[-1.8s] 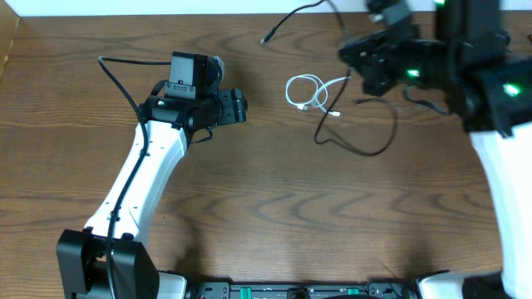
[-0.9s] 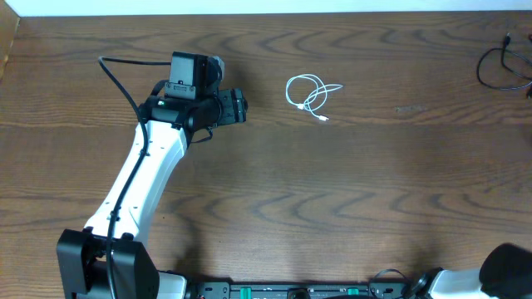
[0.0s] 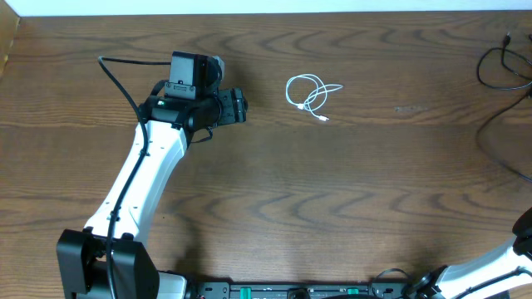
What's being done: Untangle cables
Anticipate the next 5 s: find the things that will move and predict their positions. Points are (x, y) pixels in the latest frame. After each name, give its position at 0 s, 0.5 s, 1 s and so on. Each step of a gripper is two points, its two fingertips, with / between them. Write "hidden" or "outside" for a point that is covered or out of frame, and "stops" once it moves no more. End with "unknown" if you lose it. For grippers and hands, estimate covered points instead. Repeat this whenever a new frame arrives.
white cable: (313, 95) (313, 95) (313, 95) (314, 97) (314, 98) (333, 93) (344, 90) (344, 90) (338, 87) (325, 92) (319, 93)
robot's right gripper: outside (429, 45)/(462, 58) (323, 70)/(342, 80) (311, 90)/(324, 96) (314, 99)/(314, 99) (433, 44)/(433, 44) (493, 71)/(498, 74) (389, 78)/(406, 84) (331, 91)/(344, 92) (312, 107)/(330, 103) (314, 98)/(324, 99)

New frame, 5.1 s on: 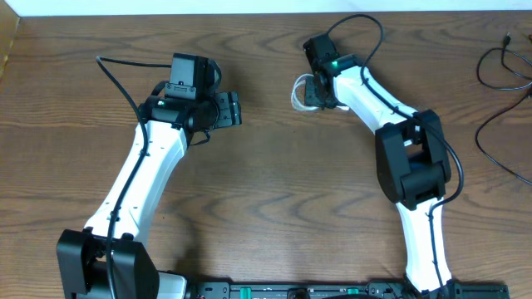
white cable: (318, 93) (339, 109) (463, 79) (504, 113) (521, 143) (516, 148) (505, 138) (497, 142) (499, 151) stops
robot's right gripper: (321, 99)/(322, 99) (346, 107)/(346, 107) (501, 70)/(501, 70) outside outside outside (506, 75)/(494, 119) (504, 73)/(483, 113) (452, 90)/(464, 120) (416, 96)/(469, 86) (449, 151)/(522, 137)

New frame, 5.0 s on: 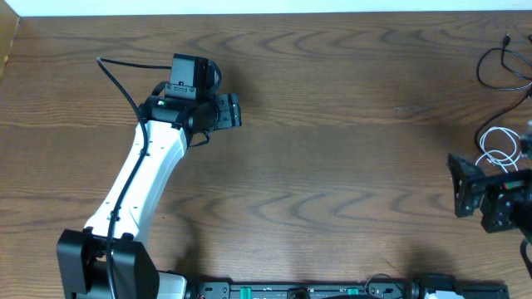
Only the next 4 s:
robot's left gripper: (210, 115)/(239, 111) (210, 115)/(239, 111) (210, 115)/(239, 111) (210, 115)/(239, 111) (206, 127)/(236, 123) (187, 119)/(220, 117) (168, 153)/(202, 155) (170, 165)/(204, 169) (163, 167)/(207, 172)
robot's right gripper: (449, 151)/(522, 137) (416, 143)/(479, 131) (401, 161)/(453, 154) (394, 169)/(442, 162) stops

